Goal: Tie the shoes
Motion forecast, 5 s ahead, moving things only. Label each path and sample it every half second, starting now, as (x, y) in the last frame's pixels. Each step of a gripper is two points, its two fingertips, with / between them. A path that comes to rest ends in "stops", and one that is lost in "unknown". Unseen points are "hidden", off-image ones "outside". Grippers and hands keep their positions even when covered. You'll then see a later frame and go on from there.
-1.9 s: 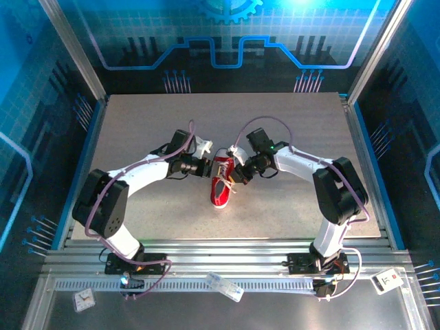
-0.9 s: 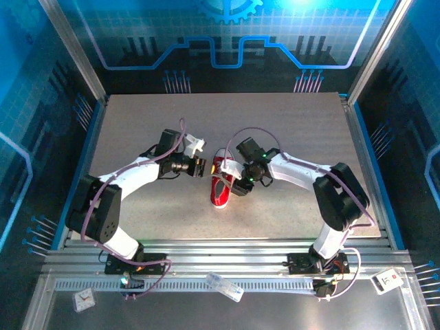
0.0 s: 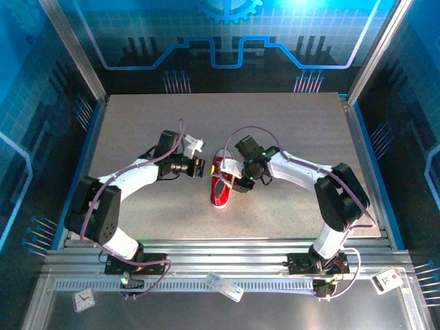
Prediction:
red sneaker with white laces: (222, 178) (222, 178) (222, 178) (223, 178) (226, 178) (230, 178) (232, 177) (229, 174) (227, 176) (224, 178) (222, 180)
robot's left gripper: (206, 166)/(213, 169) (206, 167)/(213, 169) (205, 167)/(213, 170) (216, 173)/(222, 180) (225, 167)/(228, 175) (230, 170)/(232, 177) (219, 162)/(225, 167) (210, 161)/(219, 161) (210, 160)/(218, 160) (212, 156)/(221, 156) (198, 169)/(208, 168)
robot's right gripper: (235, 187)/(237, 181) (232, 187)/(234, 180) (231, 181)/(231, 181) (235, 178)/(235, 178) (236, 176)/(236, 176) (238, 171)/(238, 171) (242, 168)/(242, 168) (244, 165)/(244, 165) (247, 169)/(247, 169) (236, 187)/(236, 187) (231, 187)/(232, 187)

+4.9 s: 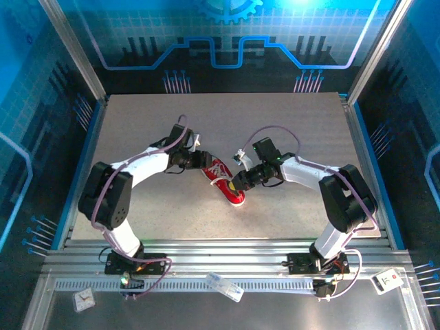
robot's left gripper: (199, 163)/(210, 162) (205, 170)/(213, 168) (209, 166)/(217, 163) (197, 159)/(206, 156) (194, 195)/(201, 193) (189, 189)/(197, 186) (196, 164)/(206, 163) (205, 169)/(212, 167) (208, 171)/(213, 169) (208, 172)/(208, 172) (201, 171)/(203, 170)
robot's right gripper: (231, 186)/(231, 186) (234, 191)/(234, 190) (239, 188)/(239, 188) (238, 188)/(243, 186) (212, 174)/(215, 172) (218, 171)/(222, 168) (235, 190)/(241, 188) (229, 192)/(237, 189) (230, 188)/(238, 183) (216, 162)/(224, 158) (216, 162)/(224, 157)

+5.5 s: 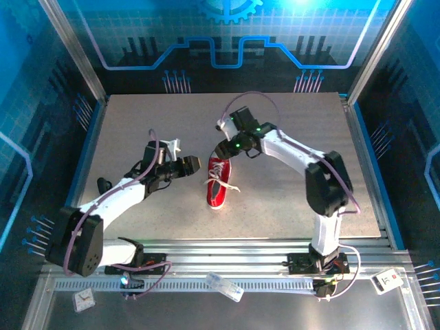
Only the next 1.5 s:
robot's left gripper: (188, 165)/(199, 162) (156, 148)/(178, 148) (144, 153)/(166, 151) (145, 154)/(167, 154)
robot's right gripper: (219, 153)/(229, 146) (265, 154)/(287, 147) (286, 157)/(309, 154) (284, 155)/(307, 152)

